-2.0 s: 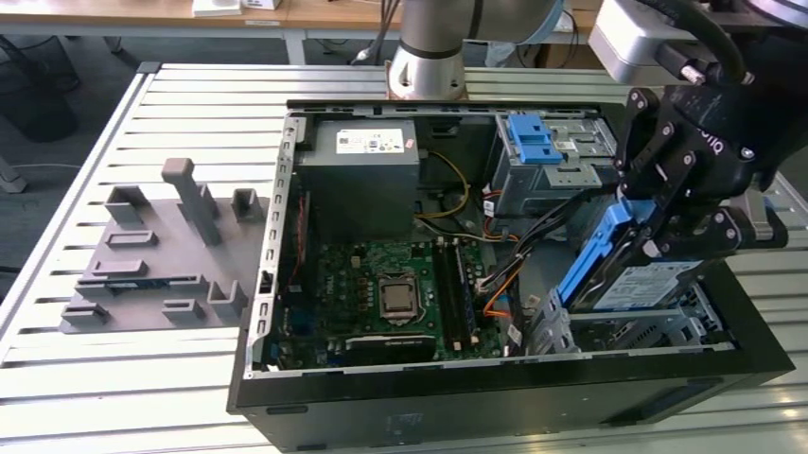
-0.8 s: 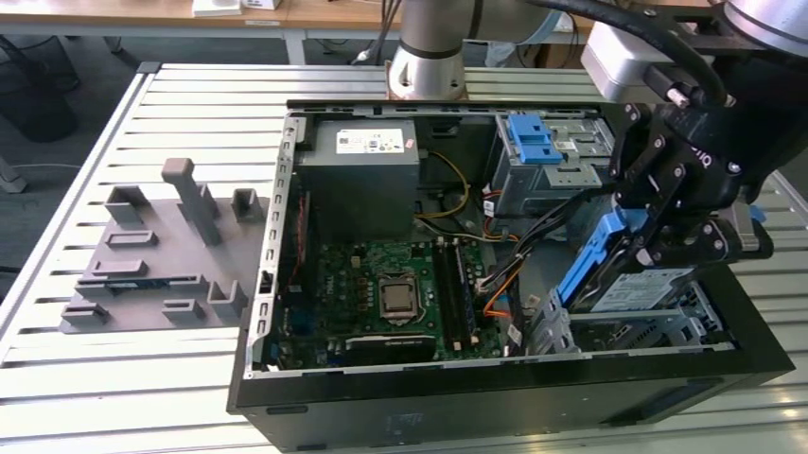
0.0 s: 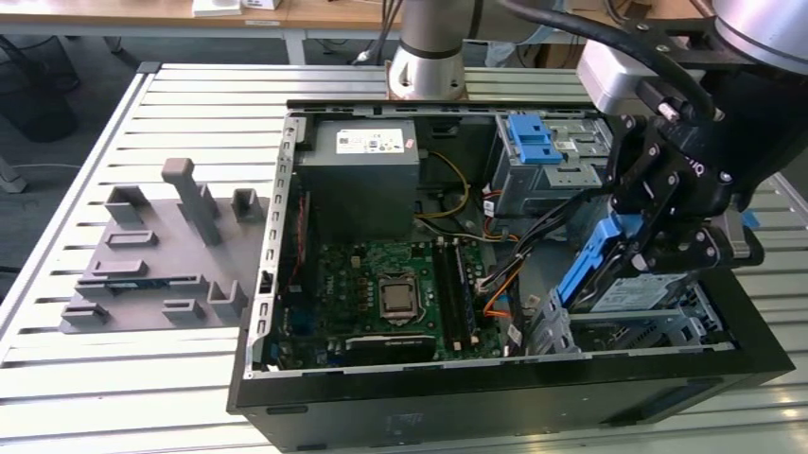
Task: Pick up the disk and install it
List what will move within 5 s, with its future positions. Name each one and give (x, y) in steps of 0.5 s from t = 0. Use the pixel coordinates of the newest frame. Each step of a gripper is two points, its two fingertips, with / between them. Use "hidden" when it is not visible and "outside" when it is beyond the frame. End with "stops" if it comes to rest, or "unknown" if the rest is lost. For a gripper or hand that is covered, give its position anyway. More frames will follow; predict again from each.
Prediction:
hard disk in blue caddy: (638, 274) (635, 276) (633, 279) (632, 281) (630, 283) (629, 284) (627, 286) (627, 287) (619, 297) (606, 311) (600, 319)
black robot gripper: (617, 279)/(610, 261) (615, 281)/(607, 264) (612, 284)/(605, 266) (610, 286)/(603, 268) (609, 288)/(601, 270) (607, 290)/(600, 273) (606, 293)/(598, 275) (605, 293)/(598, 276) (605, 296)/(596, 274) (605, 299)/(595, 271) (604, 299)/(593, 265)

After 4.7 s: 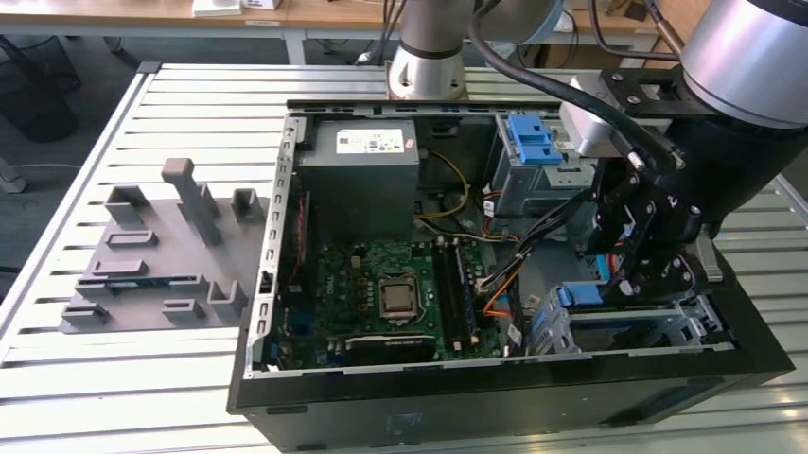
black robot gripper: (606, 301)/(593, 266) (603, 298)/(592, 264) (600, 290)/(593, 267) (597, 279)/(593, 272) (597, 279)/(593, 272) (597, 279)/(593, 272) (597, 279)/(593, 272) (600, 279)/(596, 272) (608, 278)/(605, 272) (624, 277)/(620, 271) (643, 276)/(639, 270)

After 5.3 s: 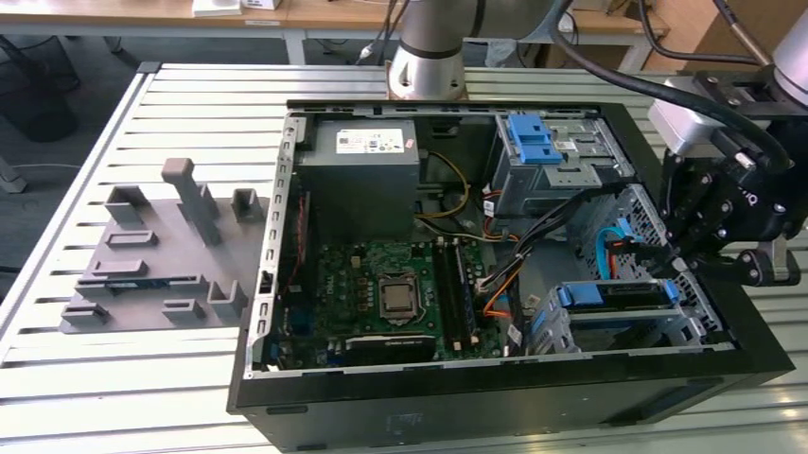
black robot gripper: (654, 275)/(650, 269) (655, 272)/(652, 266) (657, 269)/(653, 263) (659, 267)/(655, 260) (657, 264)/(654, 257) (655, 261)/(652, 255) (653, 258)/(650, 252) stops

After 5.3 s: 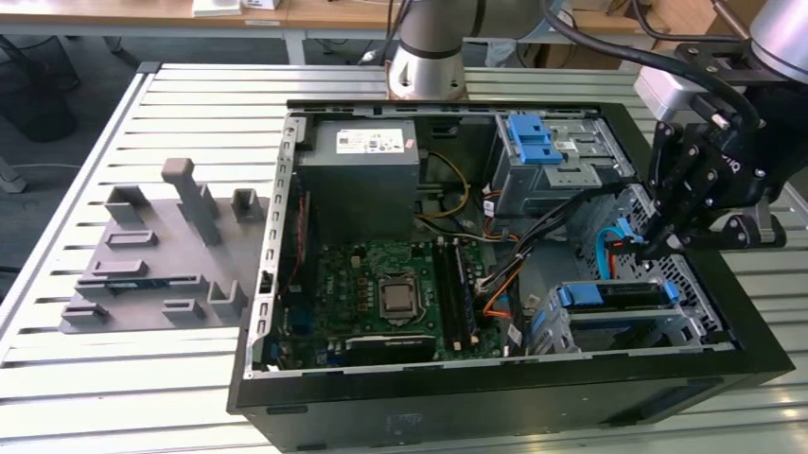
black robot gripper: (646, 257)/(643, 251) (644, 258)/(640, 252) (642, 259)/(638, 253) (640, 261)/(636, 255) (638, 259)/(634, 253) (636, 258)/(633, 251) (636, 259)/(633, 253) (637, 264)/(633, 257) (637, 268)/(634, 262) (637, 272)/(633, 266) (636, 275)/(632, 269)

